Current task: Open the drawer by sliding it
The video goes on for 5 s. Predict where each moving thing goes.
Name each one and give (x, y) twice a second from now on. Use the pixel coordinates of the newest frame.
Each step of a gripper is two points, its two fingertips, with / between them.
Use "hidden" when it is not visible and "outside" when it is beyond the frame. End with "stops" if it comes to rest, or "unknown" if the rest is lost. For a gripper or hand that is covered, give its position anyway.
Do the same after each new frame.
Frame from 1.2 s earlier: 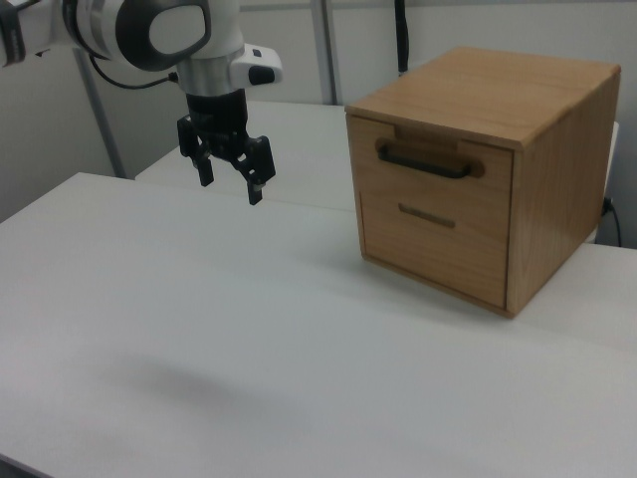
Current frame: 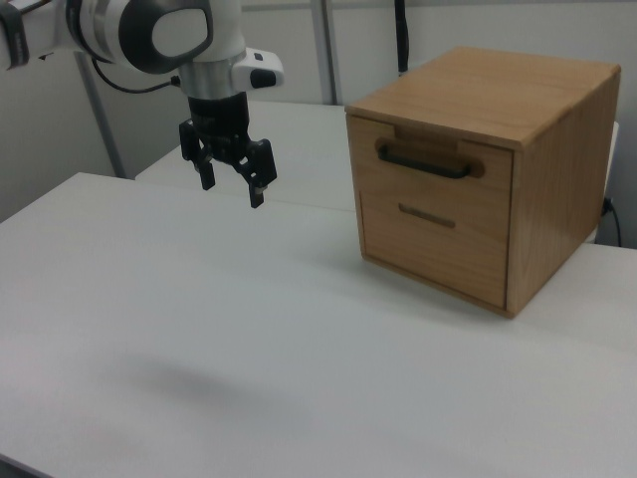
gripper: (258, 206)/(214, 190) (259, 206)/(215, 190) (260, 209)/(216, 193) (267, 207)/(230, 185) (313, 197)/(309, 158) (369, 178)/(381, 133) (397, 190)/(407, 147) (414, 184)/(420, 159) (414, 183)/(419, 161) (416, 175)/(418, 164) (413, 177)/(416, 168)

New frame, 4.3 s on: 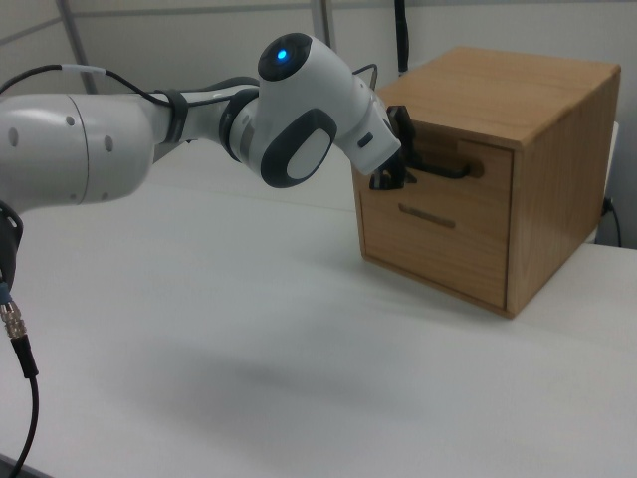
wooden drawer with black handle: (430, 177) (426, 182) (421, 187) (416, 193) (406, 205) (397, 216) (395, 220) (393, 223) stops
gripper: (414, 182)/(418, 163) (416, 175)/(418, 165) (408, 181)/(411, 172) (389, 197)/(391, 188) (374, 218)/(376, 209) (358, 239)/(359, 230) (350, 252)/(350, 243) (324, 257)/(318, 225) (309, 234)/(284, 194) (232, 199)/(197, 181) (235, 198)/(199, 182)

